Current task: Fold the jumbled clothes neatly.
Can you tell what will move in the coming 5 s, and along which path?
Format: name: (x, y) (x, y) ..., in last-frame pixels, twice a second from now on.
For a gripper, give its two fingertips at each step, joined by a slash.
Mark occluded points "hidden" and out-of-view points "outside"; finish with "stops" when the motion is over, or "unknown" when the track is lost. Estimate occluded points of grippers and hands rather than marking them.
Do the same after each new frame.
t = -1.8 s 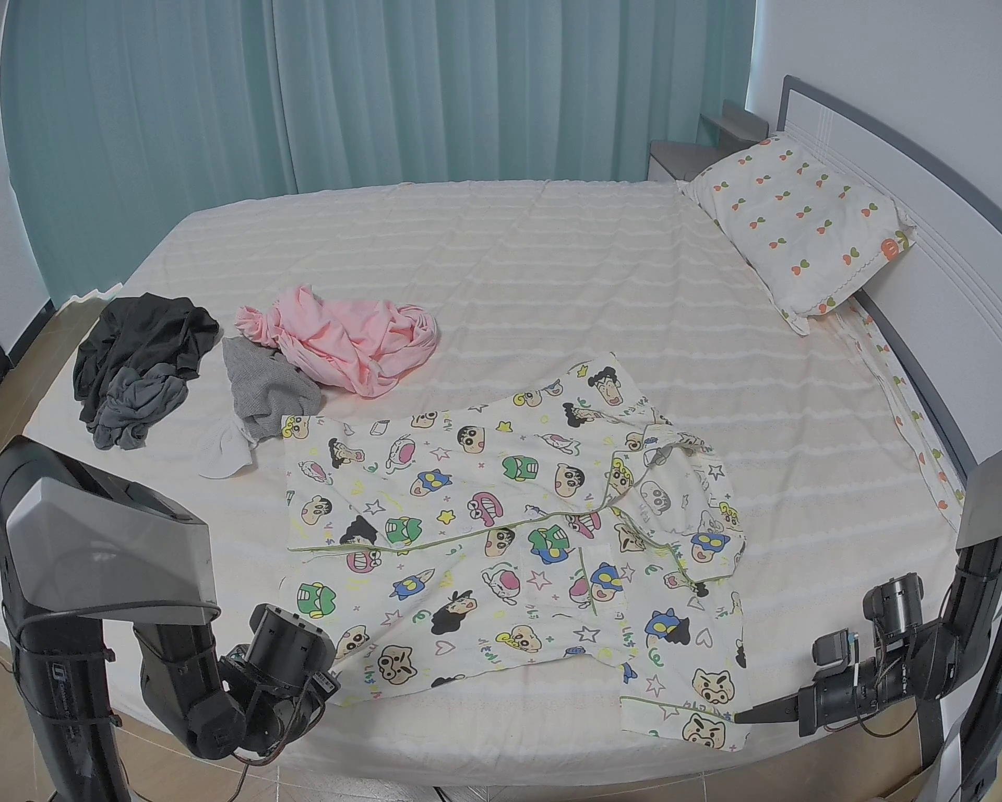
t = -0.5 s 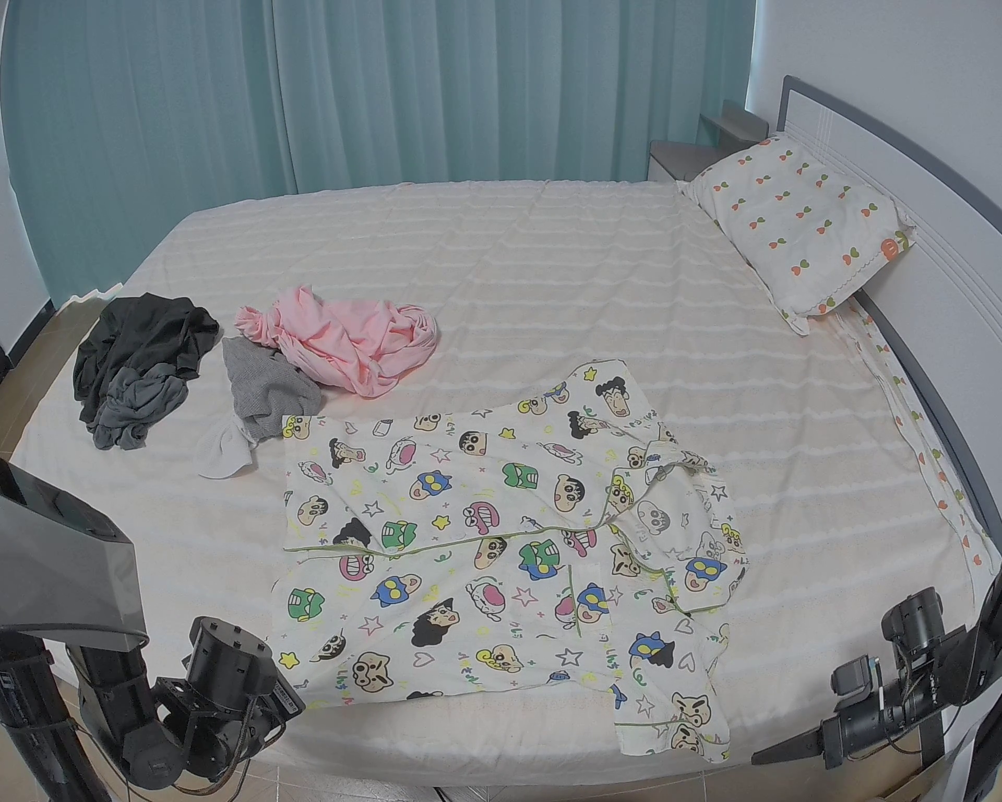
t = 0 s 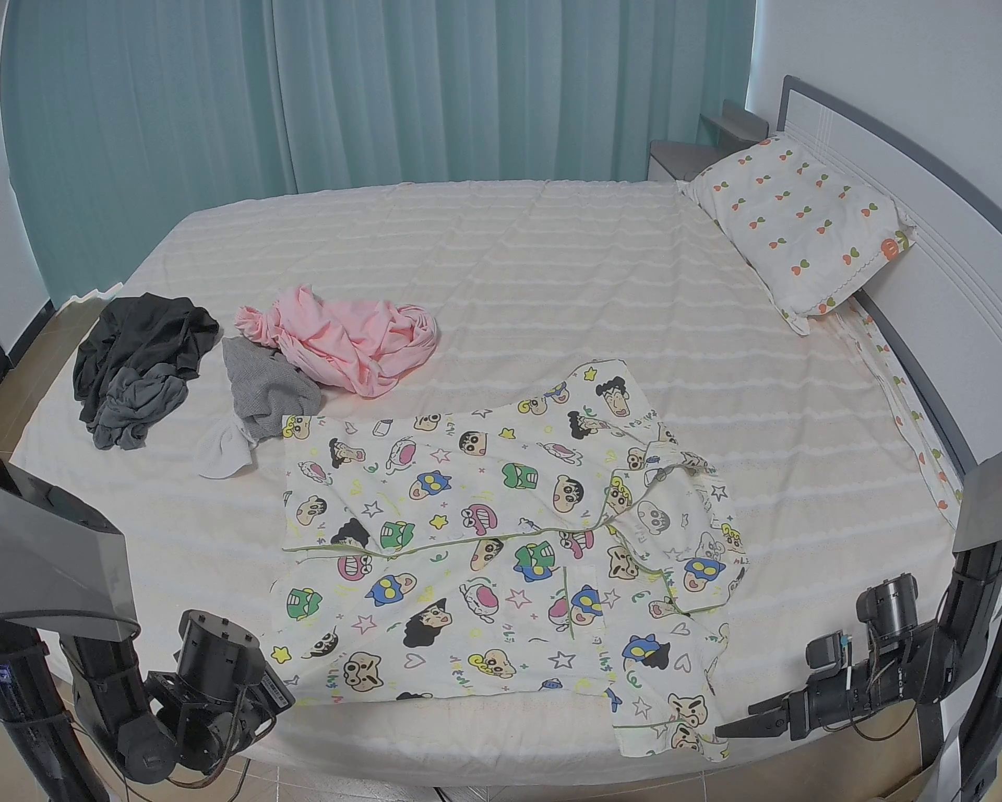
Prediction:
white cartoon-print pajama shirt: (512, 555) (509, 556) (507, 556) (507, 557) (505, 568) (502, 586) (499, 589) (500, 569) (500, 548) (499, 539) (498, 534)
robot's left gripper: (260, 688)/(263, 686) (243, 679)/(247, 677) (244, 671)/(247, 669) (247, 682)/(250, 680) (243, 703)/(247, 702) (227, 730)/(231, 729) (232, 722)/(236, 721) (234, 639)/(237, 637) (242, 587)/(245, 584) (259, 569)/(261, 567) (274, 543)/(276, 540)
robot's right gripper: (715, 734)/(748, 713) (671, 754)/(713, 724) (643, 741)/(672, 727) (667, 742)/(670, 741) (681, 773)/(684, 772) (694, 798)/(696, 796) (686, 781)/(688, 779) (700, 666)/(702, 665) (682, 592)/(684, 592) (684, 538)/(686, 538) (689, 530)/(691, 530)

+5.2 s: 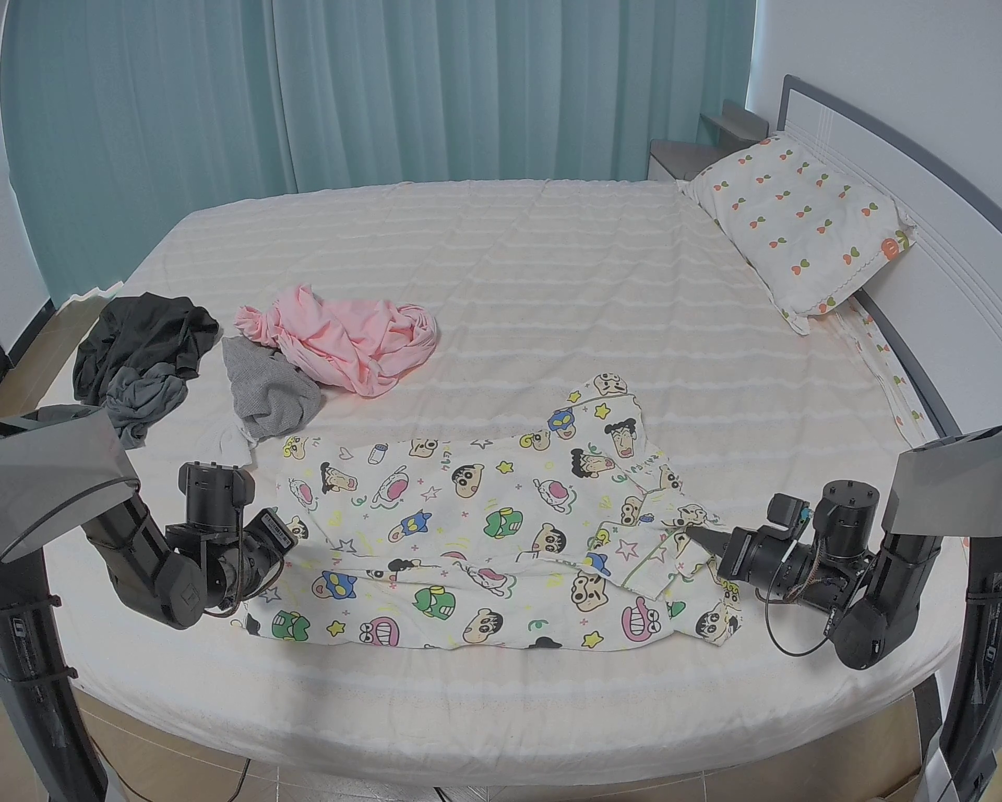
robot's left gripper: (274, 548)/(280, 542) (238, 545)/(282, 493) (245, 599)/(277, 537) (261, 625)/(283, 561) (268, 639)/(289, 578) (268, 649)/(295, 595) stops
robot's right gripper: (689, 530)/(691, 530) (686, 527)/(688, 527) (676, 514)/(711, 531) (739, 474)/(773, 506) (678, 603)/(722, 621) (697, 621)/(736, 620) (690, 619)/(713, 617) (714, 607)/(715, 607) (730, 598)/(732, 598) (738, 588)/(740, 587) (752, 596)/(754, 595)

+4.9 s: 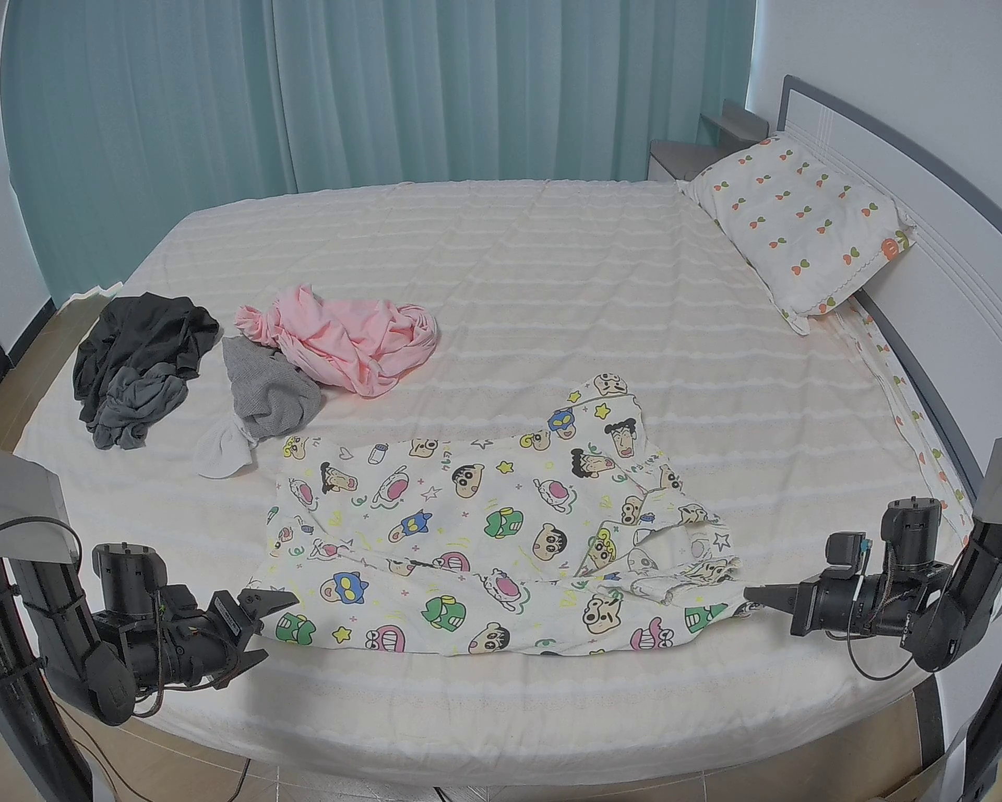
robot's right gripper: (749, 593)/(751, 593) (740, 637)/(742, 636) (736, 637)/(775, 620) (701, 594)/(746, 597) (679, 623)/(724, 633) (686, 610)/(728, 621) (671, 592)/(714, 615) (663, 593)/(697, 638) (654, 591)/(689, 637) (671, 607)/(677, 615) (661, 625)/(663, 626)

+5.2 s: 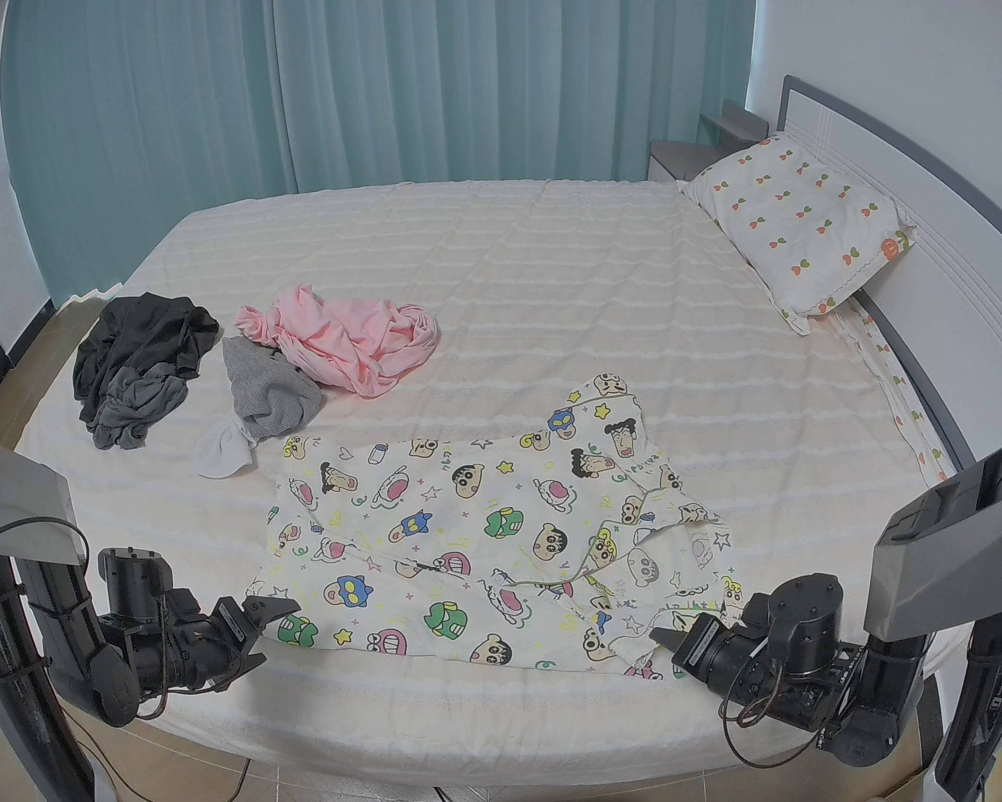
robot's right gripper: (653, 635)/(655, 637) (642, 662)/(644, 663) (628, 664)/(684, 683) (677, 639)/(725, 642) (694, 641)/(740, 637) (713, 651)/(715, 650) (709, 669)/(711, 668) (723, 634)/(726, 634) (694, 649)/(742, 652) (703, 600)/(759, 606) (631, 621)/(685, 630)

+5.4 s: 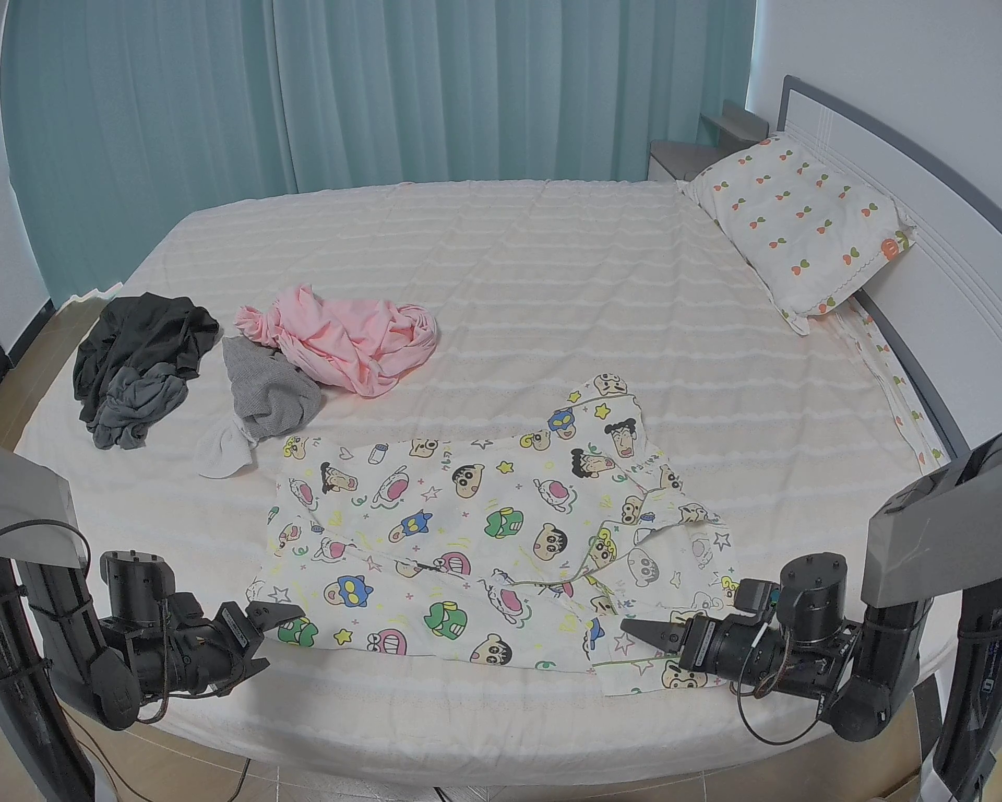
white cartoon-print pajama shirt: (509, 545) (509, 545) (509, 545) (509, 545) (530, 545) (566, 544) (587, 548) stops
robot's left gripper: (267, 661)/(300, 613) (267, 661)/(300, 612) (252, 621)/(279, 572) (250, 617)/(275, 565) (253, 617)/(277, 566) (255, 624)/(281, 573) (278, 592)/(323, 573) (340, 590)/(393, 584) (355, 552)/(408, 555) (368, 566)/(421, 572) (378, 580)/(382, 580)
robot's right gripper: (626, 618)/(676, 630) (651, 570)/(684, 600) (692, 522)/(716, 561) (696, 525)/(722, 558) (695, 528)/(721, 561) (695, 528)/(721, 561) (692, 536)/(721, 564) (689, 543)/(719, 569) (686, 547)/(718, 572) stops

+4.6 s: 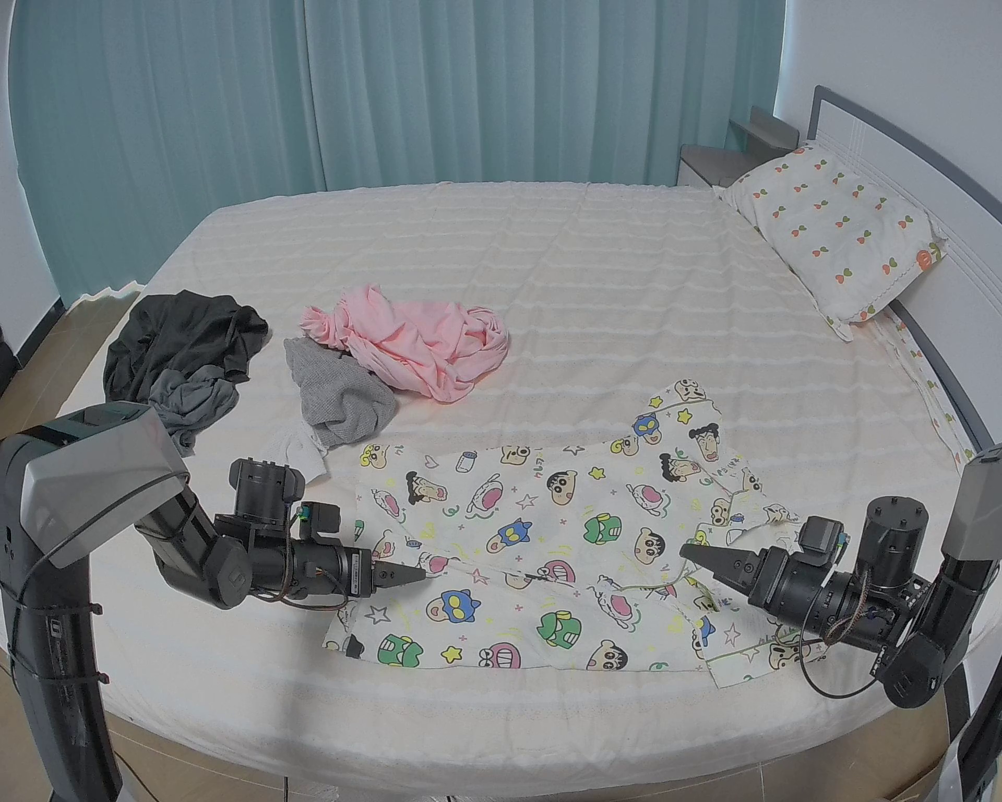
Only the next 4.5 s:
robot's left gripper: (370, 568)/(423, 575) (374, 579)/(376, 579) (363, 598)/(365, 598) (353, 612)/(355, 612) (352, 617)/(354, 617) (351, 620)/(353, 620) (351, 620)/(353, 621) (350, 622)/(352, 623) (349, 612)/(351, 612) (354, 609)/(356, 610)
robot's right gripper: (685, 550)/(716, 574) (684, 552)/(716, 576) (684, 552)/(716, 576) (711, 549)/(749, 562) (758, 582)/(803, 581) (764, 606)/(808, 604) (766, 610)/(790, 610) (784, 593)/(786, 593) (788, 561)/(790, 561) (788, 557)/(789, 558)

